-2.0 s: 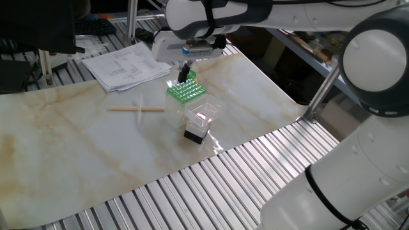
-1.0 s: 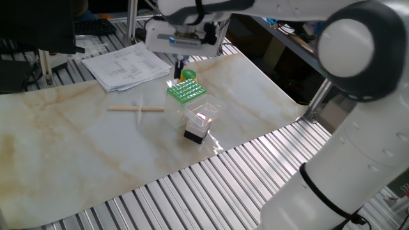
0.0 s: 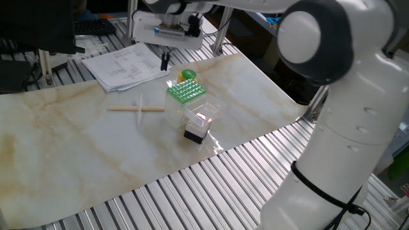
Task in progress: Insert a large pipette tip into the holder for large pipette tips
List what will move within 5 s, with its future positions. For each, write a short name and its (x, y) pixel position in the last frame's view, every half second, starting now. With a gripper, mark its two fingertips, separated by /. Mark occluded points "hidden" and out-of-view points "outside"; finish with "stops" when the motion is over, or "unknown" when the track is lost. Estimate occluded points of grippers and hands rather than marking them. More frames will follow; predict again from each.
gripper: (164, 71)/(164, 71) (162, 70)/(162, 70) (162, 70)/(162, 70) (162, 70)/(162, 70) (162, 70)/(162, 70) (161, 70)/(161, 70) (156, 72)/(156, 72) (150, 76)/(150, 76) (148, 79)/(148, 79) (147, 82)/(147, 82) (145, 86)/(145, 86)

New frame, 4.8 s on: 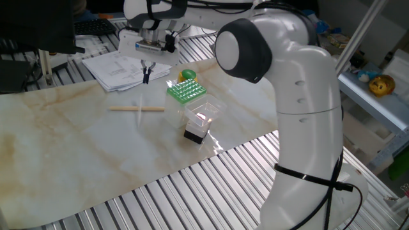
gripper: (145, 85)/(145, 85) (145, 87)/(145, 87) (144, 91)/(144, 91) (143, 93)/(143, 93) (143, 94)/(143, 94) (143, 96)/(143, 96) (143, 96)/(143, 96) (143, 96)/(143, 96) (143, 96)/(143, 96) (143, 96)/(143, 96) (154, 98)/(132, 94)

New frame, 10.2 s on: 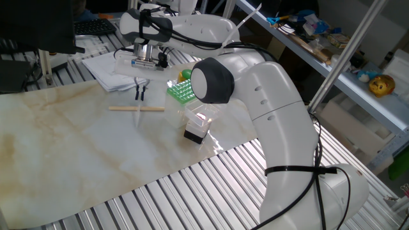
large clear pipette tip: (138, 110) (137, 109) (138, 102) (139, 96) (143, 89) (148, 84) (155, 79) (159, 77) (165, 75) (171, 72) (175, 69)
gripper: (150, 103)/(128, 100) (140, 100)/(138, 100) (140, 93)/(138, 93) (142, 86)/(139, 86) (144, 83)/(142, 83) (150, 75)/(147, 75) (158, 69)/(156, 69) (162, 67)/(160, 67) (166, 66)/(164, 66) (174, 61)/(172, 61) (176, 61)/(174, 61)

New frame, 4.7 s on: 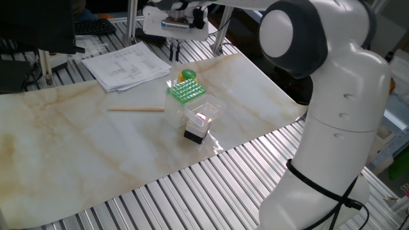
large clear pipette tip: (173, 72) (177, 68) (180, 64) (181, 63) (182, 61) (183, 59) (183, 59) (186, 57) (191, 54) (195, 53) (194, 53)
gripper: (175, 61)/(173, 61) (178, 59)/(175, 58) (181, 54)/(179, 53) (183, 52)/(180, 52) (184, 47)/(182, 47) (184, 47)/(182, 47) (184, 48)/(182, 48) (184, 47)/(182, 47) (193, 42)/(191, 42) (198, 40)/(196, 39) (199, 39)/(196, 39)

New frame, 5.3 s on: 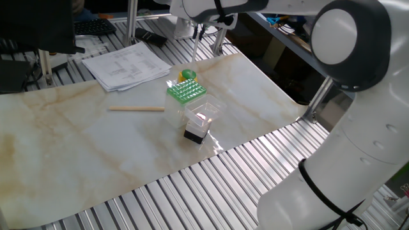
large clear pipette tip: (194, 52) (193, 52) (193, 52) (192, 54) (190, 56) (190, 57) (189, 64) (189, 68) stops
gripper: (198, 39)/(196, 39) (198, 39)/(196, 39) (197, 39)/(195, 39) (197, 39)/(195, 39) (196, 42)/(193, 41) (195, 44)/(193, 43) (195, 48)/(193, 47) stops

